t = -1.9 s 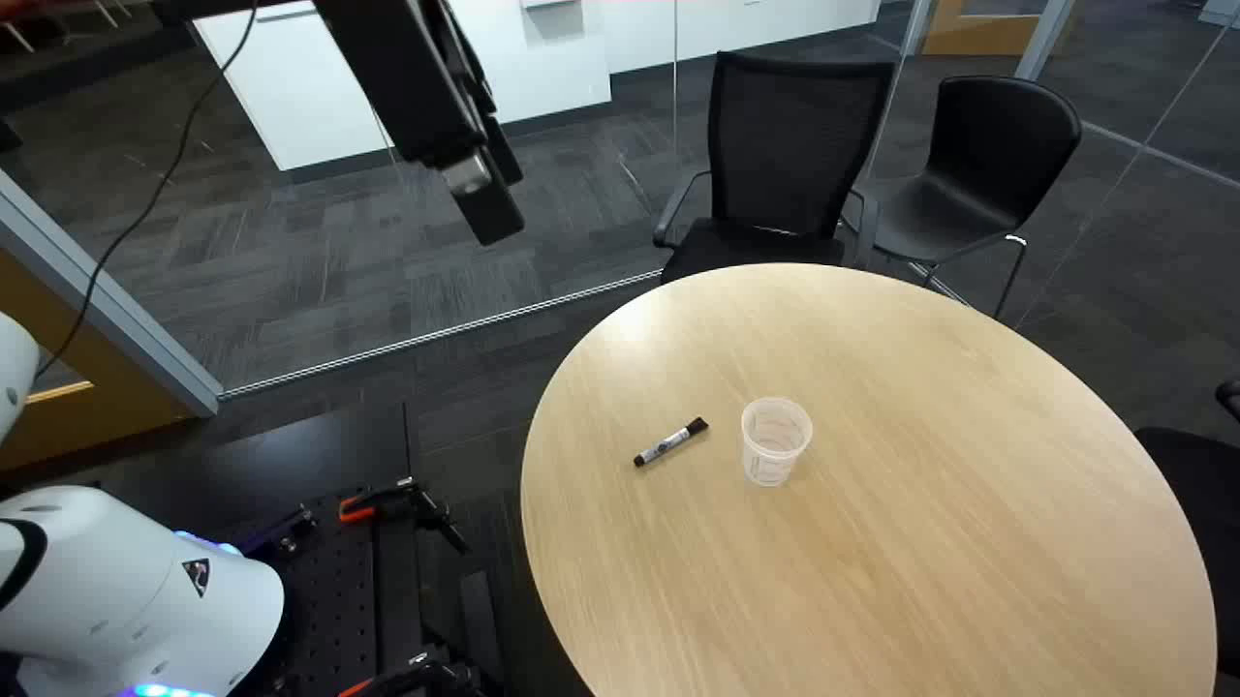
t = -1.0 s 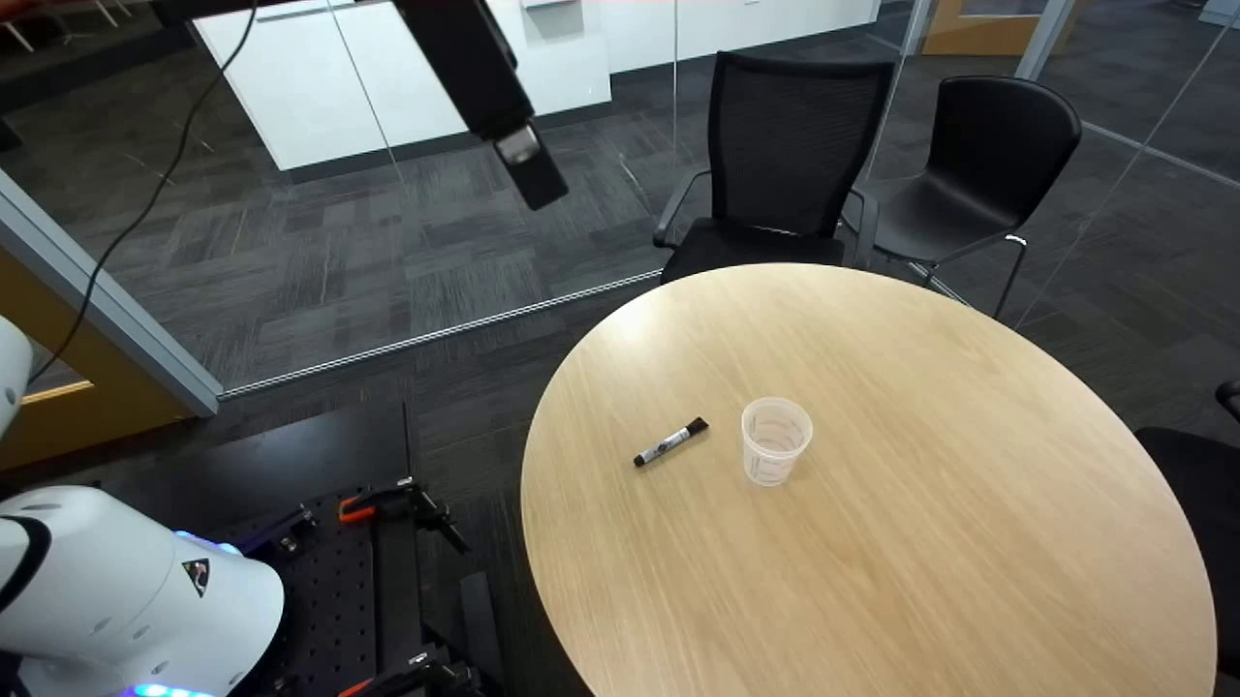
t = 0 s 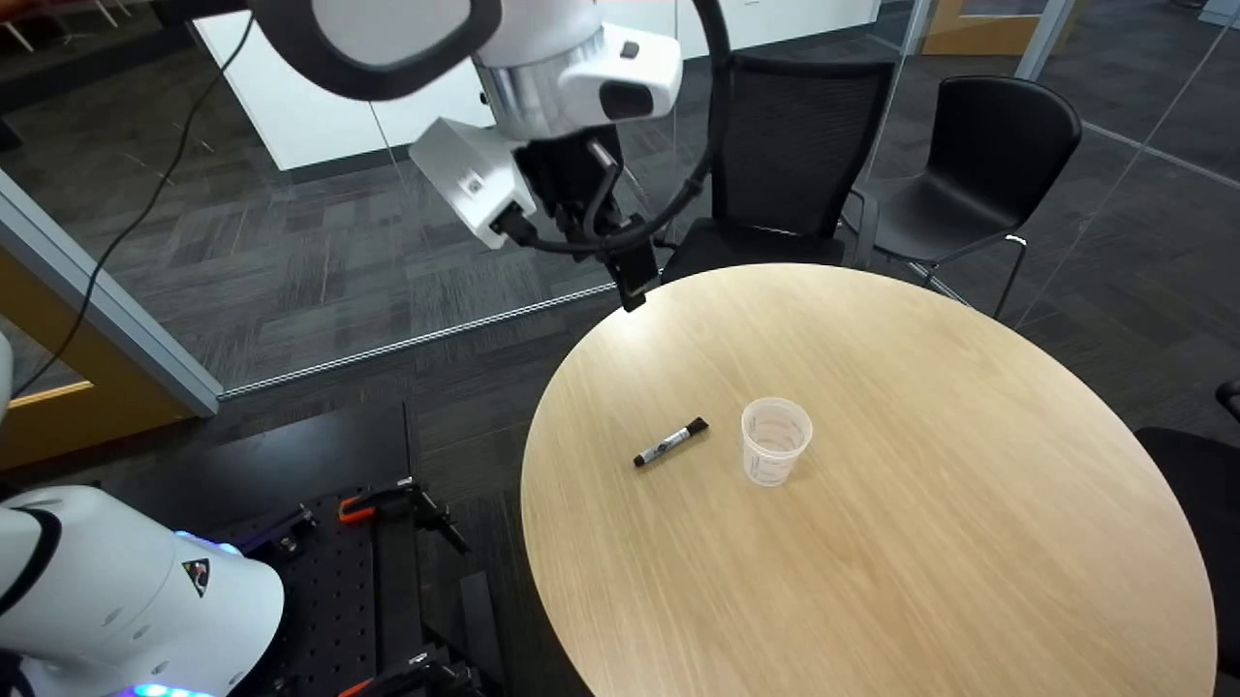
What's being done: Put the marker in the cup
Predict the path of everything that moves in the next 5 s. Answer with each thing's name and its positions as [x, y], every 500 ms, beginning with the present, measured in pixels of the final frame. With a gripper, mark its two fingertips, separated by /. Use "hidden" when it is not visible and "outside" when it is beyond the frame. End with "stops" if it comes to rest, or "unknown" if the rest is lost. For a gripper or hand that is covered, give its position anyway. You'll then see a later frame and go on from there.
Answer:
gripper: [637, 302]/[588, 258] [647, 362]/[602, 318] [654, 378]/[609, 336] [662, 394]/[618, 352] [665, 432]/[625, 391] [673, 449]/[635, 410] [685, 449]/[648, 411] [691, 446]/[654, 410] [688, 441]/[669, 422] [684, 437]/[676, 430] [678, 435]/[671, 427]

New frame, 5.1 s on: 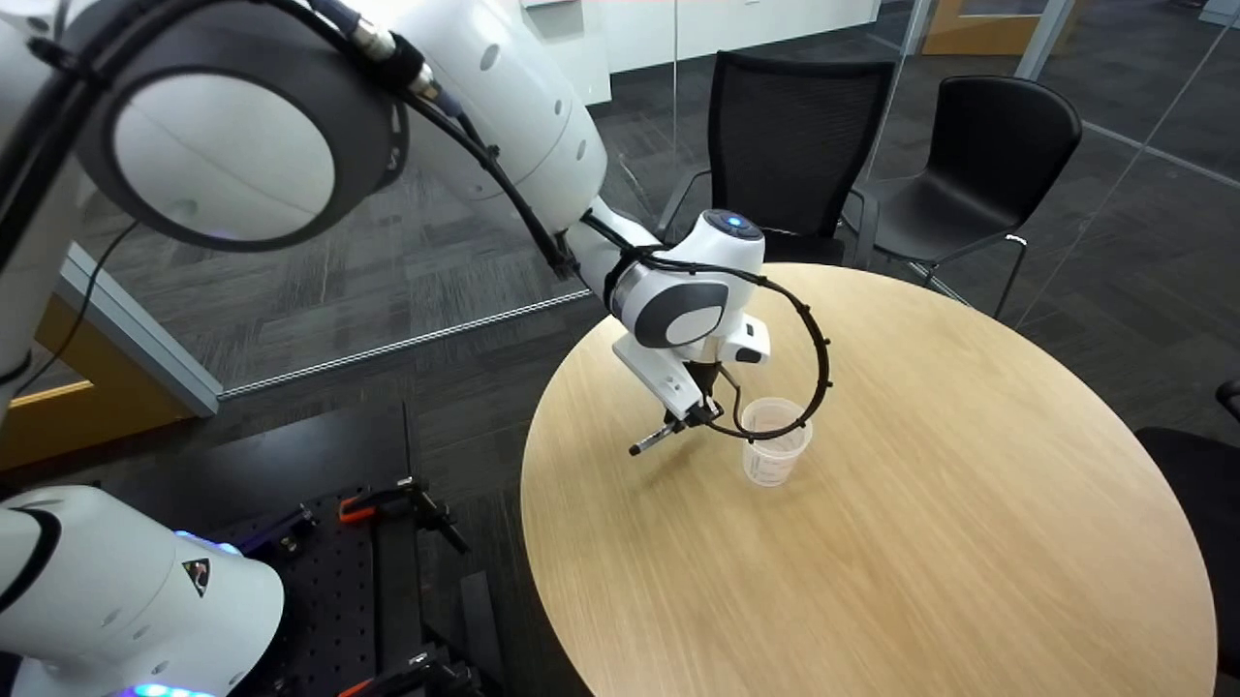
black and grey marker: [668, 430] [687, 398] [712, 384] [734, 391] [757, 396] [780, 400] [799, 403] [803, 404] [802, 408] [805, 415] [797, 424]
gripper: [679, 428]/[672, 421] [701, 397]/[694, 389] [732, 383]/[725, 375] [749, 390]/[742, 381] [769, 402]/[764, 394] [789, 400]/[789, 393] [809, 399]/[812, 392] [808, 398]/[811, 389] [803, 405]/[806, 397] [810, 410]/[812, 402] [797, 419]/[798, 411]

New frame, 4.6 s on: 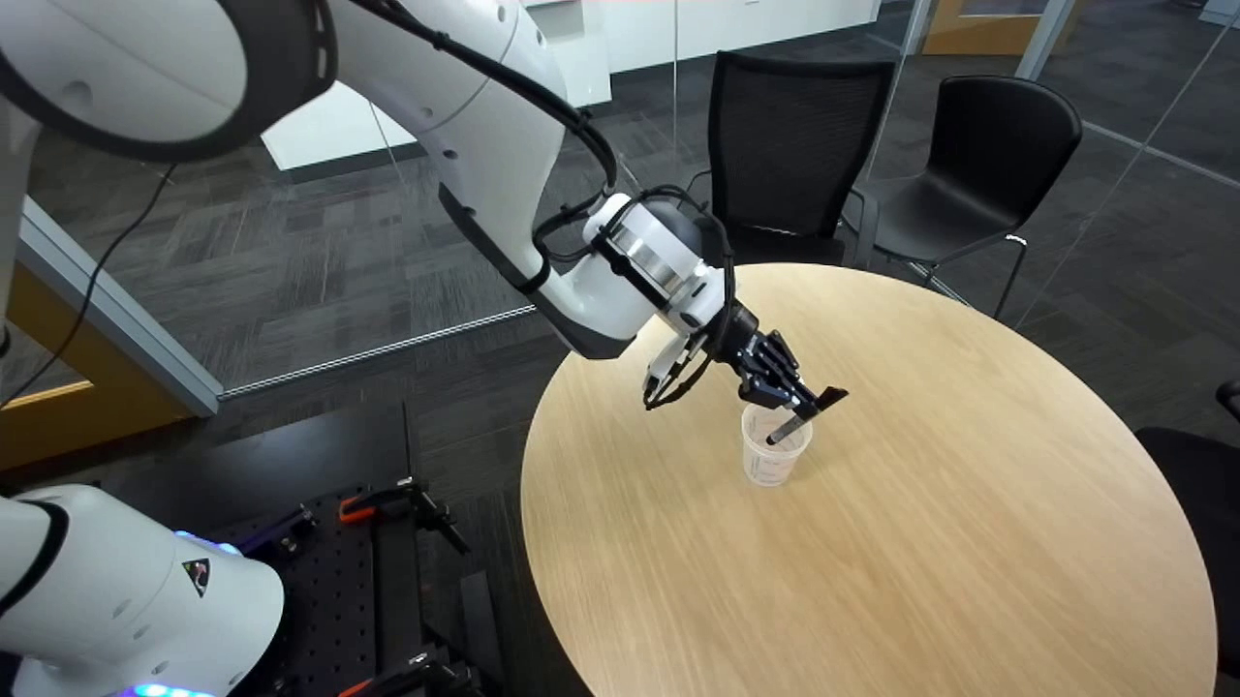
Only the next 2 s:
black and grey marker: [806, 416] [794, 426] [783, 436] stops
gripper: [809, 412]/[810, 404] [794, 420]/[796, 412] [790, 424]/[797, 399] [800, 407]/[815, 366] [815, 375]/[837, 332]

